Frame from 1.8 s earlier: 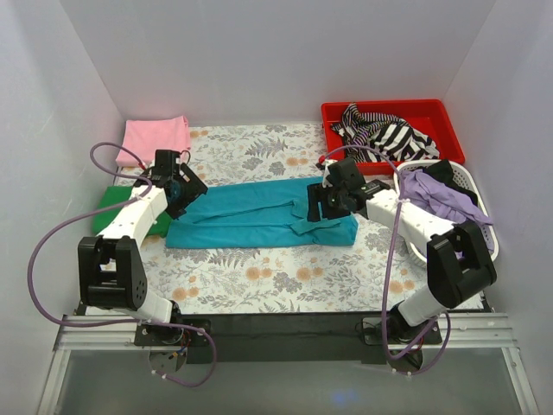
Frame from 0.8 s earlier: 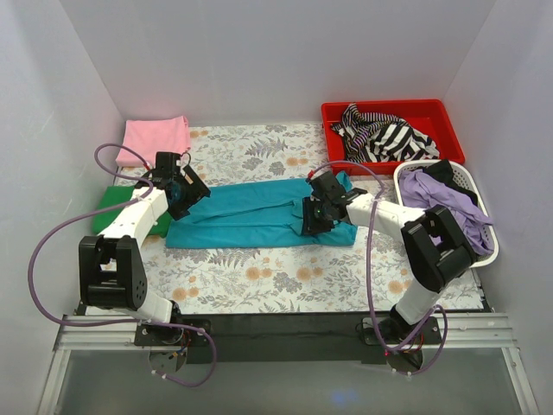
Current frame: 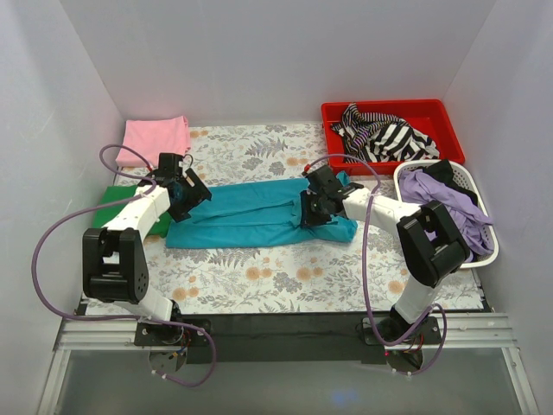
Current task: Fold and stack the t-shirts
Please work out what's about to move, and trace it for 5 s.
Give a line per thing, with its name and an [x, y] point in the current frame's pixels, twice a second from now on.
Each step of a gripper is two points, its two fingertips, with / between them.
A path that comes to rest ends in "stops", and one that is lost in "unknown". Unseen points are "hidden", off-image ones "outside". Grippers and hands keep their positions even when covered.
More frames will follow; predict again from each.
teal t-shirt: [266, 214] [266, 214] [266, 214] [266, 214] [266, 213] [264, 212] [264, 212] [265, 213] [254, 227] [251, 219] [253, 214]
robot's left gripper: [189, 215]/[209, 199] [191, 216]/[210, 200] [192, 218]/[211, 202] [191, 217]/[211, 203] [191, 217]/[211, 202] [191, 216]/[210, 202] [200, 204]/[219, 193] [205, 218]/[222, 208] [214, 259]/[231, 245] [218, 274]/[236, 259] [223, 218]/[243, 206]
robot's right gripper: [301, 225]/[304, 225] [299, 225]/[308, 224] [293, 206]/[304, 204] [292, 189]/[305, 186] [290, 215]/[303, 212] [287, 209]/[300, 205] [301, 198]/[317, 195] [310, 205]/[324, 203] [286, 186]/[299, 183] [268, 168]/[285, 165] [279, 158]/[296, 154]

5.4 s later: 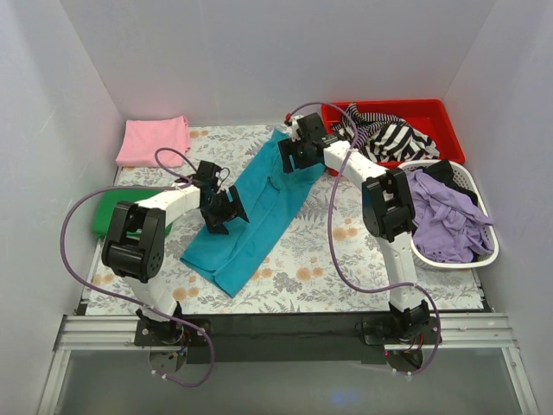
teal t-shirt: [255, 211] [255, 217] [255, 221] [255, 220] [255, 220] [255, 220] [255, 220] [258, 221] stops
robot's left gripper: [228, 232]/[248, 221] [234, 245]/[253, 235] [233, 272]/[254, 261] [227, 250]/[251, 241] [219, 264]/[243, 255] [225, 275]/[248, 265] [225, 280]/[248, 269] [217, 286]/[241, 275] [223, 276]/[246, 265] [237, 284]/[256, 272] [231, 288]/[251, 277]
robot's right gripper: [285, 170]/[303, 164] [280, 170]/[298, 164] [269, 170]/[285, 162] [274, 162]/[291, 152] [279, 258]/[294, 244] [265, 282]/[278, 268] [256, 297]/[267, 284] [264, 302]/[277, 290] [269, 301]/[284, 289] [269, 301]/[284, 289] [275, 295]/[292, 283]

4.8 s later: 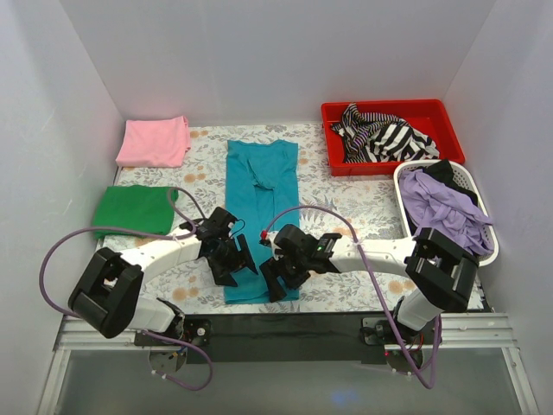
teal t-shirt: [262, 223] [262, 226] [269, 230] [269, 230] [269, 230] [269, 231] [268, 233] stops
robot's left gripper: [236, 284]/[256, 273] [227, 290]/[248, 279] [219, 286]/[241, 277] [253, 281]/[272, 273] [258, 302]/[277, 296] [256, 308]/[277, 302] [254, 312]/[275, 306] [237, 320]/[259, 317] [261, 287]/[282, 283] [252, 297]/[274, 294] [240, 295]/[264, 294]
robot's right gripper: [271, 299]/[287, 286] [275, 295]/[293, 283] [293, 308]/[311, 295] [290, 281]/[311, 267] [306, 273]/[329, 263] [287, 288]/[304, 278] [291, 295]/[310, 288] stops

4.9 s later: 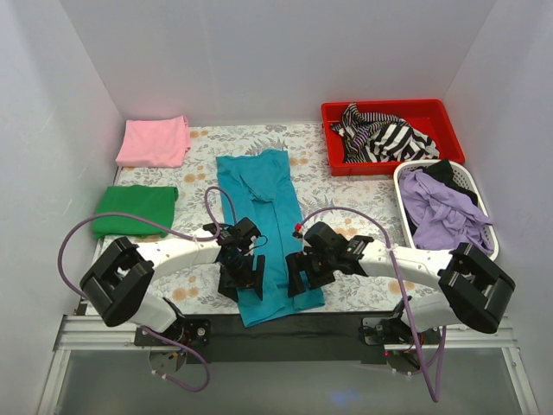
robot's left gripper: [238, 300]/[262, 298] [243, 294]/[267, 292] [230, 319]/[257, 312] [246, 322]/[251, 319] [227, 320]/[250, 312] [234, 321]/[246, 316] [234, 321]/[247, 316] [248, 303]/[262, 298] [241, 312]/[255, 307] [238, 318]/[252, 313] [242, 316]/[256, 311]
robot's right gripper: [289, 294]/[308, 287] [303, 290]/[323, 280] [316, 300]/[331, 295] [310, 304]/[322, 299] [306, 304]/[320, 298] [305, 303]/[318, 298] [303, 303]/[316, 298] [301, 303]/[314, 298] [300, 303]/[313, 297] [300, 303]/[314, 297] [304, 301]/[317, 297]

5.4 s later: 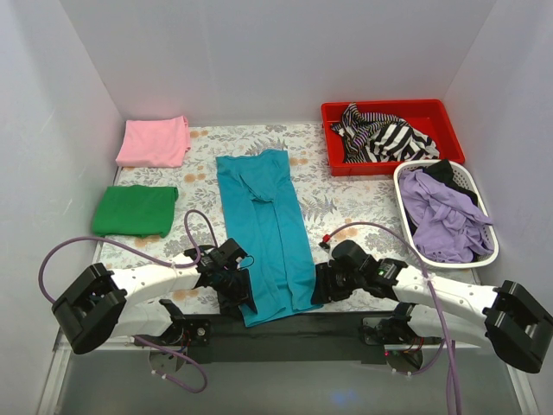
teal t-shirt: [267, 237] [268, 237] [269, 237] [270, 237] [271, 238] [270, 238] [270, 236] [268, 234] [267, 227] [266, 218] [265, 213]
robot's left gripper: [243, 316]/[256, 311] [244, 316]/[255, 312] [248, 312]/[253, 310] [251, 300]/[257, 298] [238, 315]/[257, 309] [252, 315]/[264, 310] [255, 313]/[257, 312] [254, 303]/[256, 302] [261, 284]/[263, 283] [256, 268]/[258, 267] [259, 253]/[260, 252]
robot's right gripper: [312, 300]/[322, 298] [319, 300]/[322, 300] [322, 301]/[322, 301] [327, 294]/[327, 294] [328, 295]/[328, 295] [318, 301]/[318, 301] [319, 305]/[319, 305] [317, 297]/[317, 297] [308, 272]/[308, 272] [312, 248]/[312, 248] [298, 221]/[298, 221]

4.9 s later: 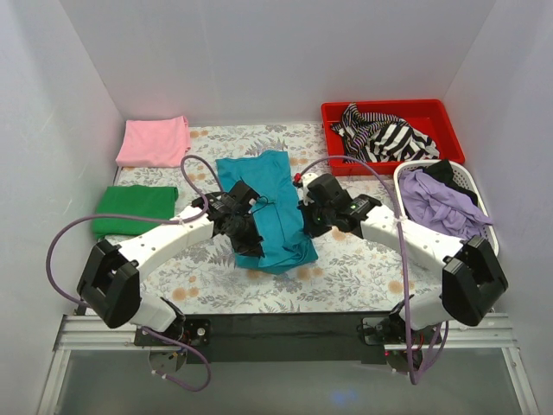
robot's left gripper: [262, 255]/[264, 254] [248, 240]/[250, 239] [242, 245]/[244, 243] [238, 242]/[242, 240] [232, 226]/[252, 212] [237, 248]/[255, 233] [238, 247]/[256, 232] [238, 244]/[256, 230] [230, 222]/[248, 207] [233, 214]/[249, 199] [251, 230]/[264, 216]
robot's right gripper: [304, 230]/[304, 230] [298, 216]/[298, 216] [296, 214]/[296, 214] [292, 208]/[296, 206] [288, 205]/[300, 198] [288, 225]/[300, 218] [283, 225]/[295, 218] [278, 220]/[290, 213] [272, 206]/[284, 199] [279, 196]/[291, 189] [275, 218]/[285, 212]

